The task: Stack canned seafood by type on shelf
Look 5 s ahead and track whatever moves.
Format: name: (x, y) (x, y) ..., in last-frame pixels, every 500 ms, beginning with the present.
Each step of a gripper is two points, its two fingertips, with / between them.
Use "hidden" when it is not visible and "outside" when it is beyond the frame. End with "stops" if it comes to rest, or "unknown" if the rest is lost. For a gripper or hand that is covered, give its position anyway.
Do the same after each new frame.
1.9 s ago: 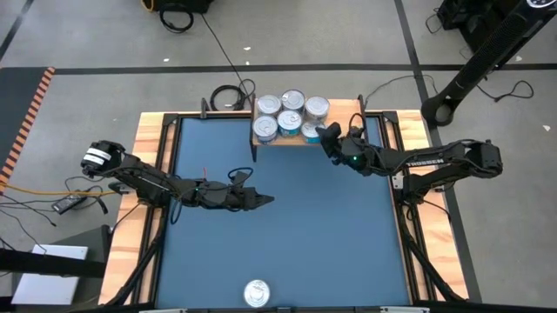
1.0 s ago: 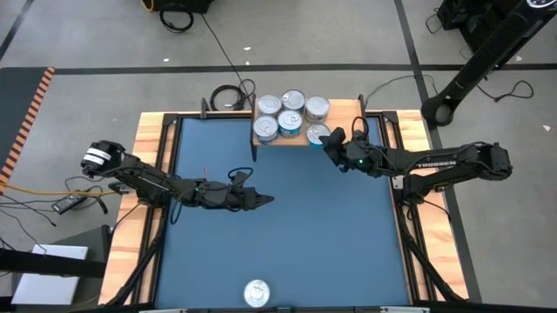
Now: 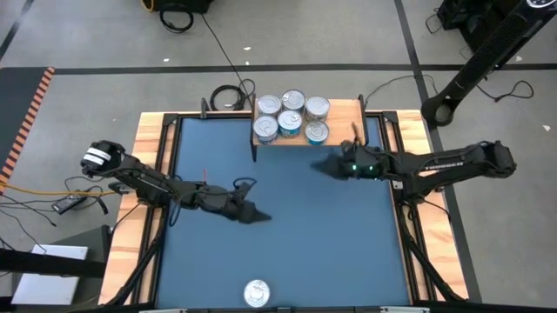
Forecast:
silver-topped seafood can: (257, 293) (257, 293) (257, 293) (262, 286) (267, 279) (278, 267) (293, 251) (293, 251) (293, 251) (297, 237) (299, 225)
robot's left gripper: (272, 217)/(272, 217) (245, 269)/(245, 269) (256, 308)/(257, 308) (243, 298)/(243, 298) (246, 303)/(246, 303) (269, 262)/(269, 262) (279, 239)/(279, 239) (279, 259)/(279, 259) (291, 259)/(291, 259) (298, 234)/(298, 234) (303, 225)/(303, 225)
robot's right gripper: (310, 162)/(315, 166) (313, 222)/(318, 218) (309, 233)/(309, 232) (309, 238)/(309, 238) (309, 235)/(309, 235) (308, 233)/(308, 233) (312, 205)/(312, 205) (318, 207)/(318, 207) (319, 209)/(319, 209) (319, 209)/(319, 208) (335, 197)/(335, 197)

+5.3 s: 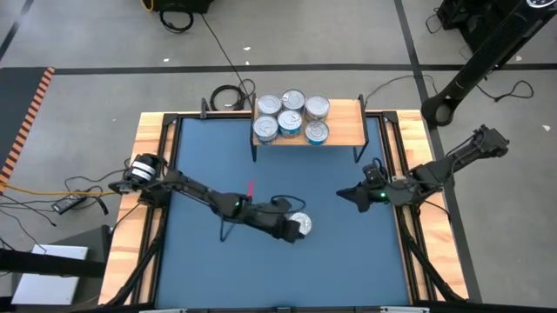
silver-topped seafood can: (299, 224) (299, 224) (299, 224) (299, 224) (298, 224) (298, 224) (298, 224) (297, 224) (296, 224) (295, 210) (302, 181)
robot's left gripper: (302, 236)/(302, 236) (293, 233)/(293, 233) (291, 223)/(291, 223) (292, 225)/(292, 225) (287, 225)/(287, 225) (287, 225)/(287, 225) (287, 225)/(287, 225) (287, 225)/(287, 225) (287, 226)/(287, 226) (292, 228)/(293, 228) (284, 209)/(284, 209)
robot's right gripper: (337, 194)/(337, 194) (333, 205)/(333, 205) (331, 206)/(331, 206) (331, 206)/(331, 206) (331, 210)/(331, 210) (329, 219)/(330, 214) (315, 223)/(319, 219) (300, 228)/(306, 224) (301, 224)/(304, 222) (301, 222)/(303, 221) (305, 183)/(306, 184)

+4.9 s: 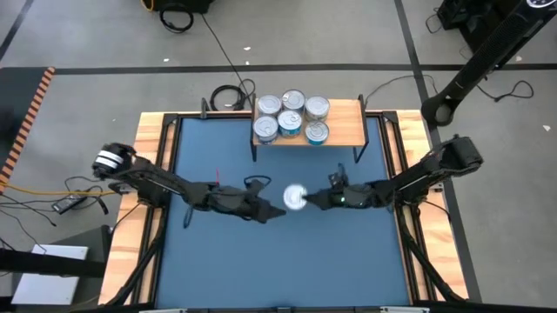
silver-topped seafood can: (295, 197) (318, 140) (323, 126) (321, 125) (318, 126) (315, 128) stops
robot's right gripper: (301, 199)/(303, 199) (325, 142)/(325, 144) (329, 129)/(329, 132) (327, 127)/(327, 131) (323, 130)/(324, 134) (320, 130)/(322, 134) (321, 123)/(321, 131) (319, 132)/(320, 139) (318, 133)/(319, 139) (318, 134)/(320, 140) (318, 138)/(319, 145)

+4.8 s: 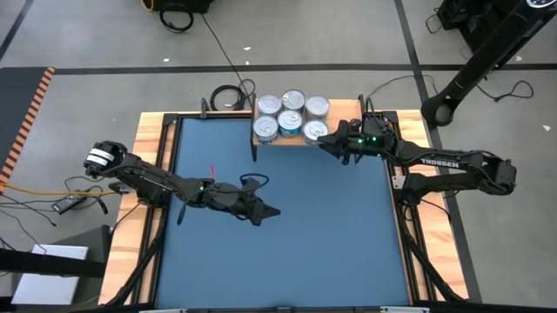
robot's left gripper: (280, 212)/(280, 212) (280, 212)/(280, 212) (280, 206)/(280, 206) (275, 174)/(275, 174) (231, 147)/(231, 147) (222, 153)/(222, 153) (210, 181)/(209, 182) (210, 186)/(209, 186) (220, 189)/(220, 189) (226, 193)/(226, 194) (225, 197)/(225, 197)
robot's right gripper: (317, 139)/(319, 145) (318, 135)/(319, 142) (315, 153)/(315, 154) (370, 163)/(358, 157) (410, 174)/(397, 166) (397, 187)/(387, 177) (389, 193)/(379, 183) (377, 200)/(366, 191) (367, 201)/(358, 191) (358, 203)/(351, 192) (354, 195)/(349, 184)

